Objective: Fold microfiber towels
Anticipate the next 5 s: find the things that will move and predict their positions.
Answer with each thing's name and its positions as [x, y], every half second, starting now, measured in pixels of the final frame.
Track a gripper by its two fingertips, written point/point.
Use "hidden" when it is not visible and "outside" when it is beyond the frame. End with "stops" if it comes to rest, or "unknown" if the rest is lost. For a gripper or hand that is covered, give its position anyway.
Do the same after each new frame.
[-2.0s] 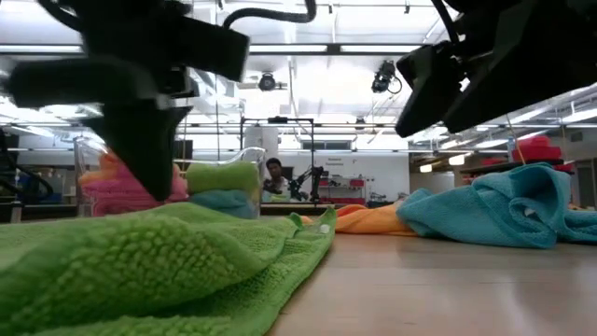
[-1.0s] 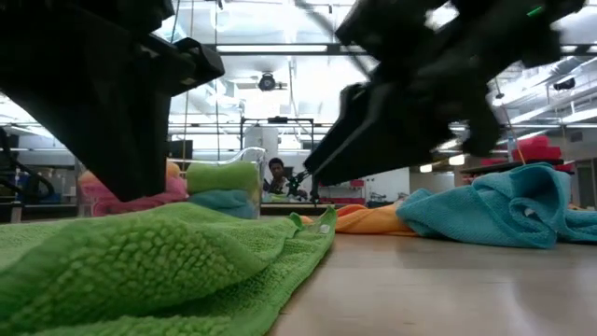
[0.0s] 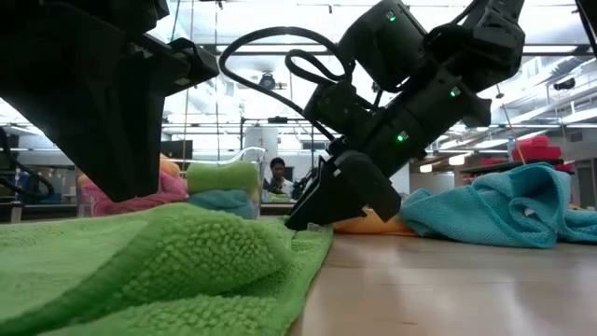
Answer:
green microfiber towel: [154, 268] [154, 268] [157, 266] [165, 263] [167, 265] [171, 263] stops
robot's left gripper: [148, 195]/[128, 199] [150, 195]/[128, 199] [148, 195]/[127, 199] [147, 195]/[127, 199] [145, 196]/[127, 200] [189, 185]/[184, 191] [181, 186]/[175, 191] [181, 186]/[175, 191] [175, 189]/[167, 195] [129, 195]/[111, 201] [125, 195]/[110, 199]
robot's right gripper: [286, 228]/[289, 218] [286, 222]/[287, 220] [292, 201]/[292, 201] [323, 195]/[323, 195] [342, 213]/[342, 212] [344, 200]/[344, 199] [357, 181]/[357, 181] [379, 194]/[379, 194] [379, 207]/[378, 206] [396, 161]/[388, 163] [358, 126]/[331, 136]

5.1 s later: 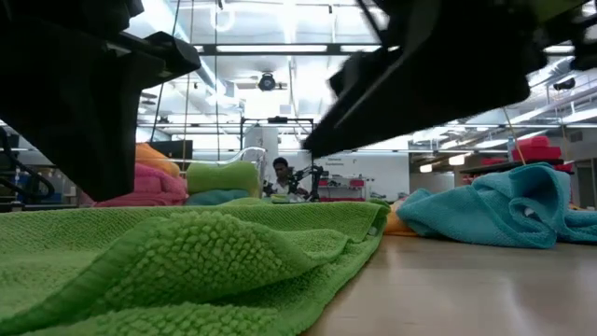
green microfiber towel: [174, 263] [174, 263] [174, 263] [174, 263] [176, 257] [186, 235] [190, 228] [185, 266] [176, 260] [160, 252] [152, 252]
robot's left gripper: [127, 195]/[111, 199] [98, 198]/[81, 203] [95, 198]/[80, 203] [95, 198]/[80, 203] [96, 198]/[80, 203] [99, 198]/[84, 203] [71, 180]/[45, 184] outside outside outside outside
robot's right gripper: [338, 139]/[308, 150] [219, 142]/[182, 165] [220, 208]/[179, 217] [234, 243]/[219, 243] [234, 159]/[217, 166] [303, 122]/[276, 133] [327, 53]/[283, 80] [338, 63]/[244, 125] [352, 102]/[303, 126] [349, 122]/[307, 137] [351, 133]/[310, 144]

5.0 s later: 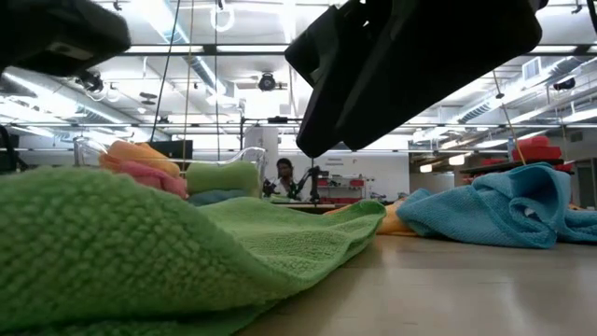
green microfiber towel: [152, 252] [152, 252] [150, 250] [149, 247] [132, 239] [139, 240] [148, 230] [157, 232] [163, 233] stops
robot's left gripper: outside outside outside outside outside [30, 164]/[23, 163] [131, 176]/[128, 176] [140, 219]/[125, 222] [192, 195]/[148, 214] [192, 197]/[140, 219] [192, 148]/[119, 152]
robot's right gripper: [351, 133]/[310, 144] [346, 135]/[308, 146] [331, 119]/[295, 133] [320, 116]/[286, 129] [348, 158]/[313, 160] [431, 78]/[392, 88] outside/[429, 11] outside/[438, 10] outside/[431, 7] outside/[428, 4] outside/[424, 5]

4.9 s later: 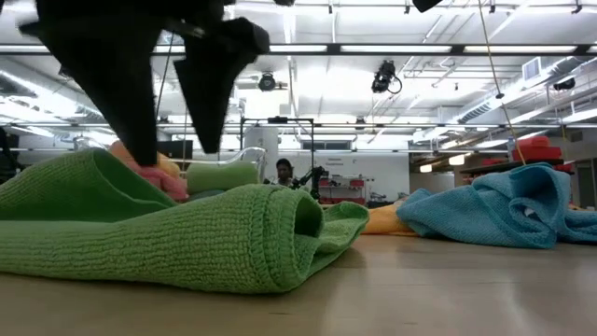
green microfiber towel: [163, 233] [163, 234] [166, 236] [168, 237] [168, 236] [168, 236] [168, 236] [164, 242] [158, 248] stops
robot's left gripper: [207, 154]/[145, 166] [151, 186]/[86, 214] [165, 172]/[129, 194] [167, 215]/[135, 239] [153, 135]/[119, 146] [245, 137]/[232, 142] [282, 189]/[273, 201] [279, 229]/[260, 245] [263, 251]/[237, 270] [231, 182]/[185, 197] [217, 189]/[196, 203]
robot's right gripper: outside/[424, 5] [453, 17]/[419, 30] [450, 46]/[417, 55] [449, 40]/[415, 51] [417, 25]/[384, 37] [369, 85]/[350, 90] [366, 94]/[348, 97] [381, 112]/[361, 114] [380, 112]/[360, 113] [379, 109]/[359, 111] [357, 120]/[343, 124]

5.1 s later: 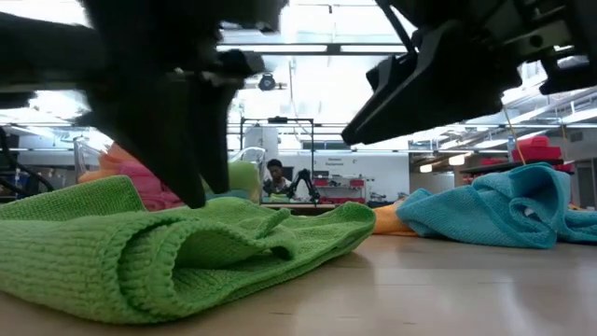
green microfiber towel: [157, 250] [157, 250] [157, 250] [159, 250] [159, 250] [191, 233] [222, 219] [217, 215] [203, 215] [182, 220] [178, 219]
robot's left gripper: [226, 194]/[205, 207] [273, 206]/[256, 215] [285, 235]/[268, 236] [264, 251]/[249, 256] [242, 260]/[241, 260] [279, 211]/[279, 211] [278, 184]/[278, 184] [242, 166]/[242, 166] [204, 173]/[203, 174] [184, 181]/[181, 181] [183, 180]/[181, 181]
robot's right gripper: [357, 137]/[343, 138] [503, 129]/[464, 137] [586, 69]/[527, 88] [585, 72]/[527, 90] [569, 74]/[517, 91] [556, 75]/[508, 90] [552, 76]/[506, 91] [543, 69]/[499, 85] [534, 67]/[492, 82] [532, 64]/[491, 80] [418, 90]/[395, 97]

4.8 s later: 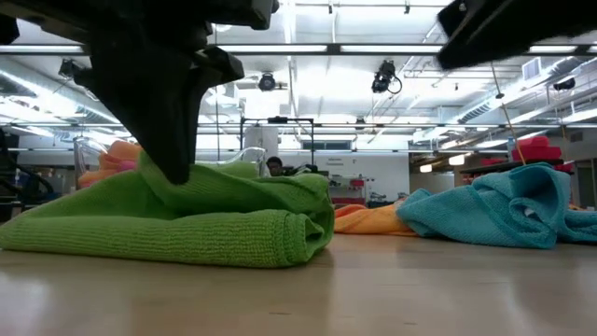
green microfiber towel: [179, 219] [176, 219] [171, 219] [162, 215] [155, 208] [149, 201] [149, 218] [153, 222] [163, 225] [170, 228] [170, 227]
robot's left gripper: [183, 181]/[181, 181] [179, 181]/[176, 182] [174, 182]/[172, 183] [171, 180]/[169, 180] [153, 174]/[150, 174] [170, 163]/[162, 163] [148, 222]/[141, 223] [147, 242]/[140, 244] [183, 229]/[153, 242] [188, 227]/[148, 244] [193, 226]/[158, 242]
robot's right gripper: [470, 52]/[439, 66] [365, 89]/[346, 98] [235, 211]/[234, 195] [264, 263]/[263, 244] [266, 266]/[265, 247] [264, 265]/[266, 249] [265, 266]/[266, 249] [268, 266]/[269, 249] [290, 269]/[284, 253] [410, 155]/[379, 161] [299, 127]/[293, 133]

